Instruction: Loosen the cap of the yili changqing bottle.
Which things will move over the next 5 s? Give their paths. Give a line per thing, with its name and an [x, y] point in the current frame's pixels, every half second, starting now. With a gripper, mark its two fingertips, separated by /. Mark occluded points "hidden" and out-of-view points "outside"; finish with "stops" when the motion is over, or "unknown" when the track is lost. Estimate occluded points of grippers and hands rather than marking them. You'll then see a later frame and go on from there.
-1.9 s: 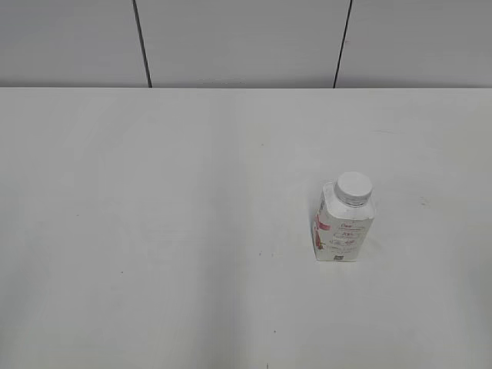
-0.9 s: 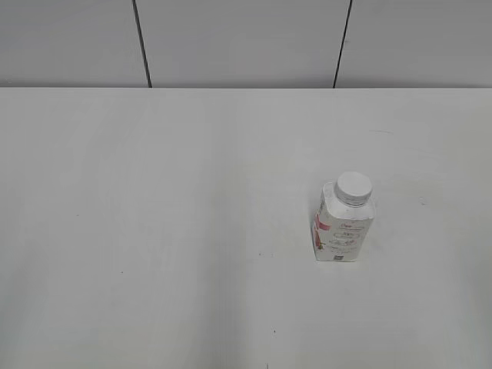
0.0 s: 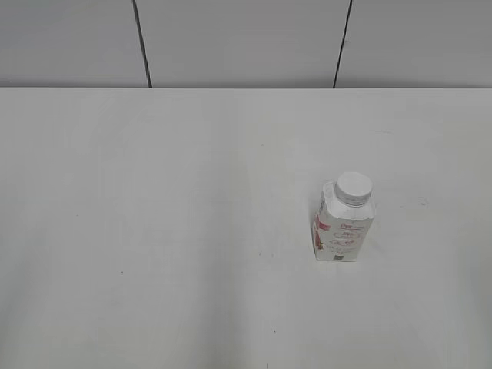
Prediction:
robot's left gripper: outside outside outside outside outside [36, 113]/[56, 118] [119, 132]/[131, 143] [180, 160]/[186, 183] [245, 165]/[252, 199] [304, 190]/[309, 229] [337, 204]/[343, 243]

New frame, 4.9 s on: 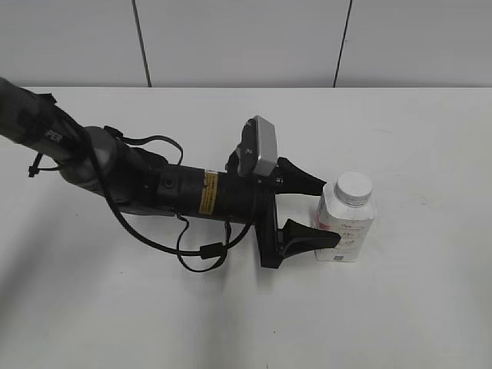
robot's left gripper: [335, 203]/[340, 242] [339, 196]/[347, 232] stops
robot's right gripper: outside outside outside outside outside outside outside outside outside outside [413, 158]/[448, 157]

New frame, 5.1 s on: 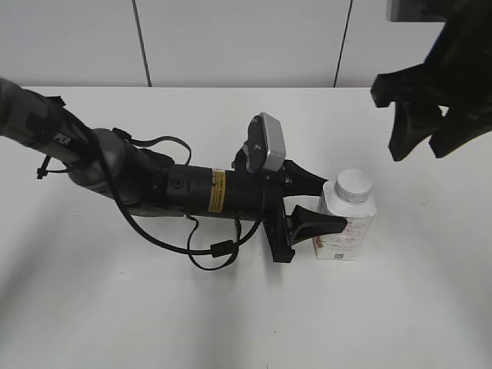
robot's right gripper: [393, 154]/[428, 152] [352, 163]/[395, 162] [336, 175]/[383, 176] [322, 175]/[368, 175] [324, 180]/[369, 180] [325, 189]/[370, 189] [328, 191]/[367, 191] [331, 191]/[364, 191] [338, 195]/[363, 185] [353, 201]/[354, 178] [352, 202]/[351, 178]

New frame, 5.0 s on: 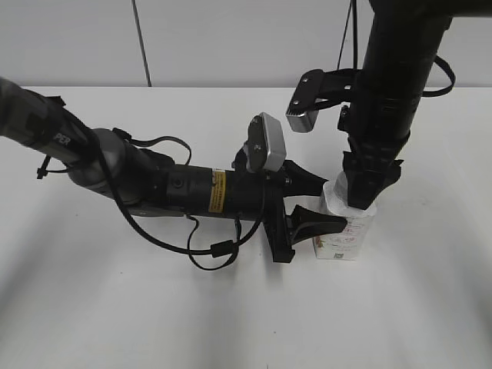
robot's right gripper: [351, 204]/[352, 177] [342, 185]/[364, 160] [329, 169]/[376, 168] [324, 181]/[370, 181] [327, 181]/[364, 180] [328, 184]/[362, 183] [332, 186]/[360, 181] [345, 196]/[343, 173] [345, 198]/[345, 172] [339, 190]/[344, 161] [321, 169]/[354, 157]

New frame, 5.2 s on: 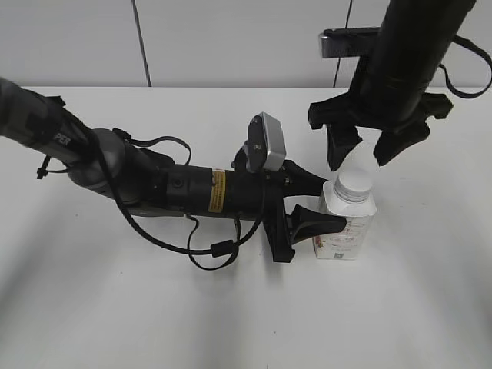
white bottle cap: [354, 184] [354, 184] [355, 184] [355, 184] [357, 178] [367, 163] [400, 163] [446, 173] [451, 185] [436, 201] [435, 201]
robot's right gripper: [328, 165]/[368, 161] [330, 185]/[371, 185] [333, 185]/[364, 185] [340, 195]/[355, 176] [351, 197]/[346, 172] [355, 179]/[352, 153] [419, 138]/[446, 135] [447, 163]/[475, 164] [429, 185]/[455, 184] [420, 187]/[451, 186] [424, 172]/[459, 172]

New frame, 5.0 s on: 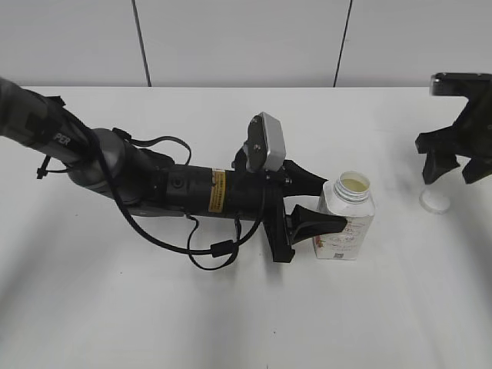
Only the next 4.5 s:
robot's left gripper: [342, 201]/[348, 228] [341, 201]/[348, 228] [341, 201]/[348, 228] [341, 201]/[348, 228] [342, 201]/[348, 228] [342, 205]/[347, 237] [329, 196]/[334, 239] [243, 125]/[246, 156] [78, 16]/[108, 39] [8, 64]/[46, 81]
robot's right gripper: [421, 178]/[456, 178] [478, 118]/outside outside outside outside outside outside outside outside outside

